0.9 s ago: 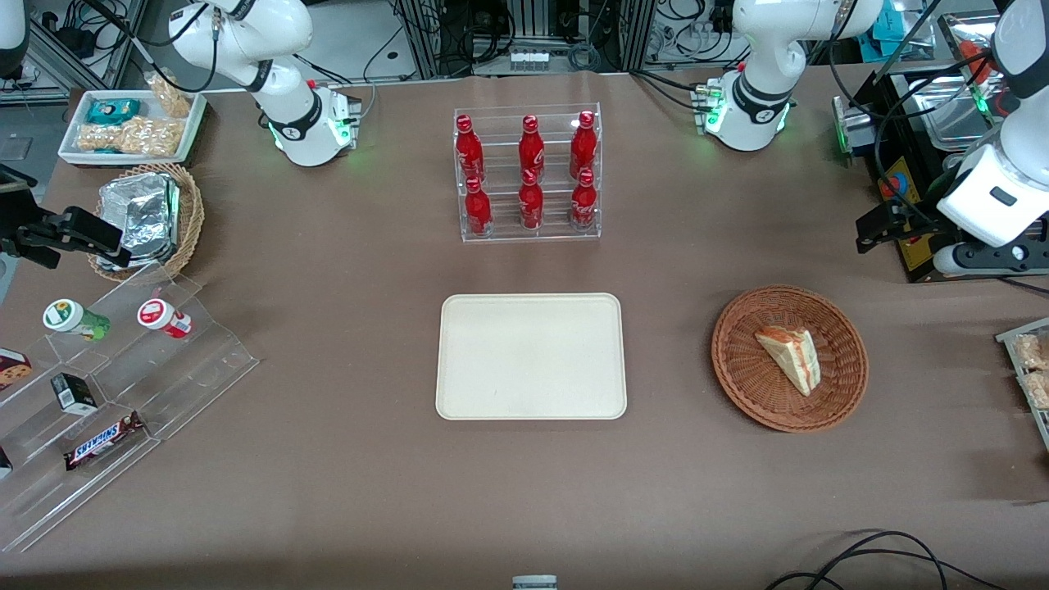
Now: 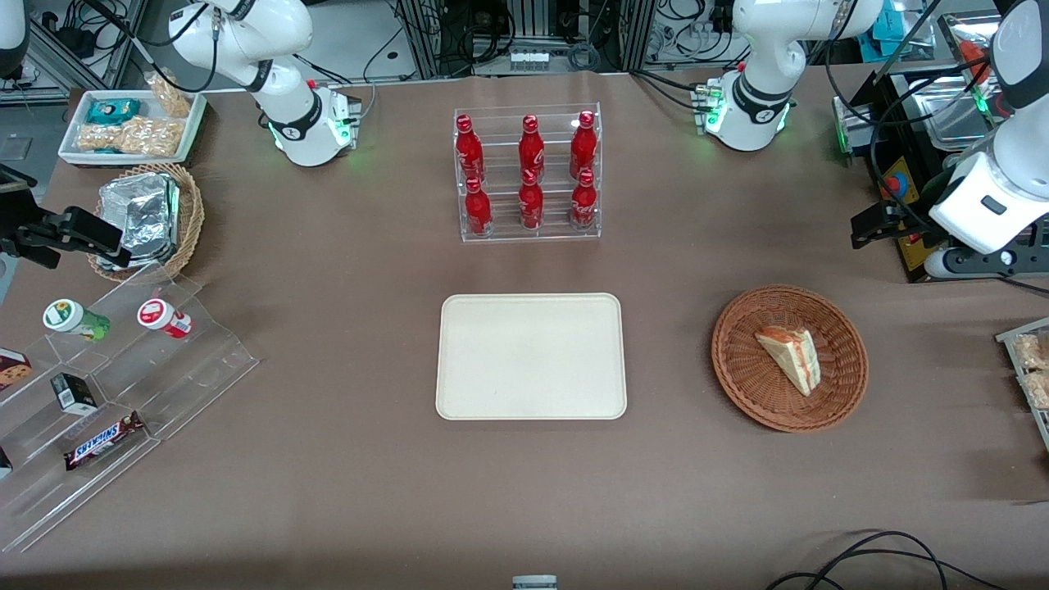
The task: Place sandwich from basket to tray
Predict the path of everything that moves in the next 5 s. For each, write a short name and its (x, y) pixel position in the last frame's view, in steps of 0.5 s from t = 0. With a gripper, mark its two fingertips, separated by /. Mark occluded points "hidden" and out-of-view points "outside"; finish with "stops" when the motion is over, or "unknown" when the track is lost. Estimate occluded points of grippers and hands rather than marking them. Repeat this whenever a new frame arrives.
triangular sandwich: (792, 356) (792, 356) (792, 356) (792, 356) (799, 344) (774, 324) (669, 336) (569, 357) (535, 359) stops
gripper: (856, 243)/(921, 242) (828, 271)/(887, 267) (784, 338)/(829, 324) (779, 353)/(810, 325) (789, 347)/(802, 335) (806, 316)/(812, 310) (668, 322)/(675, 320) (556, 335)/(563, 334) (534, 339)/(542, 339) (520, 331)/(561, 329) (601, 315)/(653, 302)

